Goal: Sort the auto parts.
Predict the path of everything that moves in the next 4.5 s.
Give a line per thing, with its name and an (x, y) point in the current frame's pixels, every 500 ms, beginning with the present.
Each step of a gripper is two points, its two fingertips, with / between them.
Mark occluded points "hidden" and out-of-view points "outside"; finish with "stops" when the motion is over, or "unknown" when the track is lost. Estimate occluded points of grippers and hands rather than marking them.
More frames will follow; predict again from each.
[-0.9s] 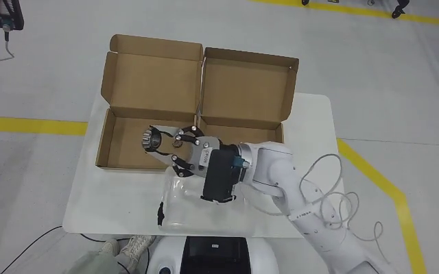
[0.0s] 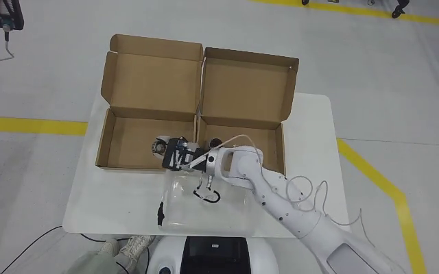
silver roller bearing: (160, 147) hidden hidden hidden hidden hidden (165, 157) stops
robot's right gripper: (154, 153)/(155, 148) (164, 149)/(166, 145) (161, 151)/(162, 147) (156, 161)/(166, 136) (142, 167)/(157, 126) (159, 169)/(179, 126) (194, 169)/(222, 129) (220, 176)/(254, 140) (257, 188)/(301, 160) (274, 204)/(327, 180)

